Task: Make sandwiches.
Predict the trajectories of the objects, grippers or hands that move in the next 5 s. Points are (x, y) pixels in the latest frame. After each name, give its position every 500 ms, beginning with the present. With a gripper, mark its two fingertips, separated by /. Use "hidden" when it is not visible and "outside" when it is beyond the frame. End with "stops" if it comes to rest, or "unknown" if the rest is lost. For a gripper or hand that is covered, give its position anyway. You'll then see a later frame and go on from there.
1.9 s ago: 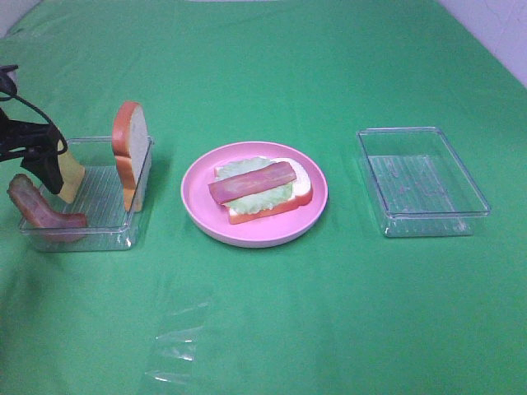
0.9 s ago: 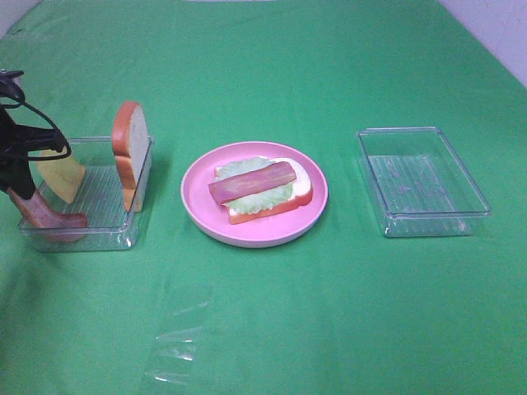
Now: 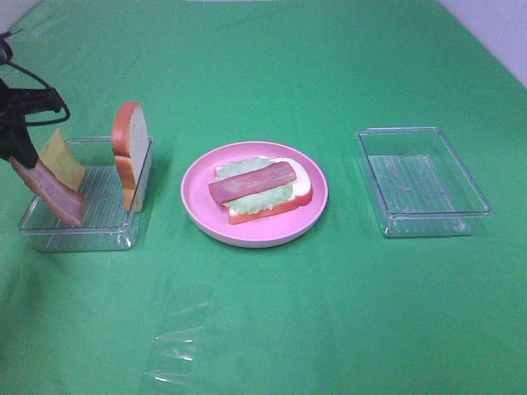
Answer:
streaky bacon strip: (49, 188) (38, 73) (121, 22) (275, 80) (295, 170) (278, 180) (260, 181) (252, 181) stops
black gripper: (25, 168)/(32, 167) (12, 43)/(19, 41) outside (259, 58)/(268, 56) (287, 152)/(295, 151) (252, 163)/(259, 163) (233, 164)/(239, 164) (218, 162)/(246, 163) (192, 137)/(264, 143) (178, 78)/(256, 87) outside

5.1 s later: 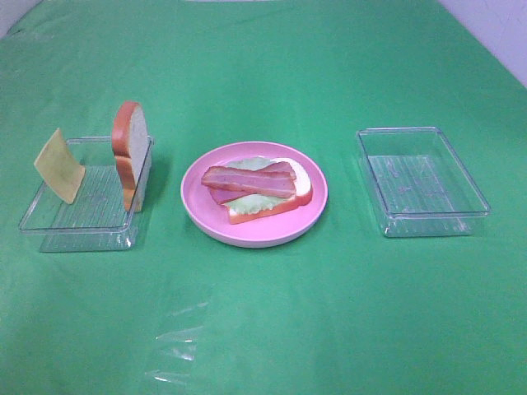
yellow cheese slice: (59, 166) (59, 166) (59, 166) (59, 166) (59, 166) (59, 166) (59, 166) (59, 160) (59, 130) (74, 55) (165, 30)
black gripper: outside (0, 65)/(74, 72) (0, 72)/(22, 72) (0, 118)/(55, 109) (2, 158)/(76, 146) (12, 171)/(80, 160) (25, 170)/(64, 163) (42, 159)/(48, 159) (43, 130)/(50, 130) (60, 53)/(67, 53) (152, 28)/(158, 27)

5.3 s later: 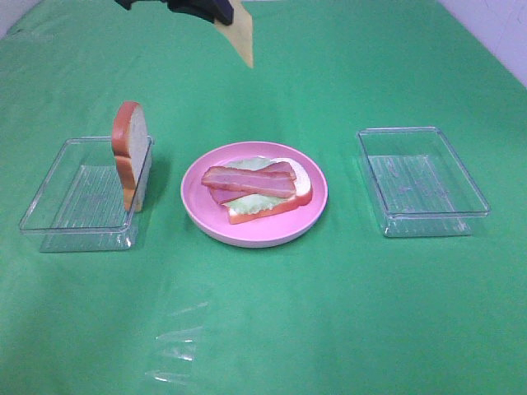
yellow cheese slice: (236, 28) (265, 113) (276, 173) (263, 188) stops
black gripper: (222, 25)/(229, 24) (254, 110)/(261, 110) (260, 172)/(267, 172) (231, 187)/(253, 189) (213, 164)/(275, 166) (196, 88)/(269, 89) (156, 80)/(233, 76) (118, 109)/(196, 102) (84, 135)/(165, 125) (93, 146)/(160, 137) (116, 146)/(141, 144)

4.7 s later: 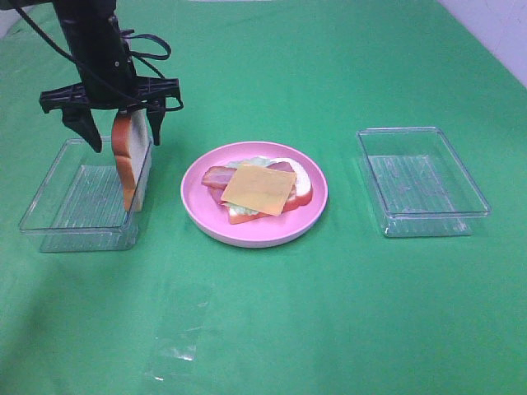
white bread slice: (130, 156) (127, 148) (125, 133) (170, 115) (230, 125) (264, 153) (262, 166) (253, 175) stops
black gripper: (98, 151)/(157, 145) (115, 138)/(139, 137) (114, 120)/(136, 120) (156, 104)/(177, 98) (214, 117)/(234, 107) (247, 146)/(267, 135) (233, 162)/(270, 147) (184, 150)/(253, 134) (119, 80)/(196, 80) (9, 58)/(96, 73) outside

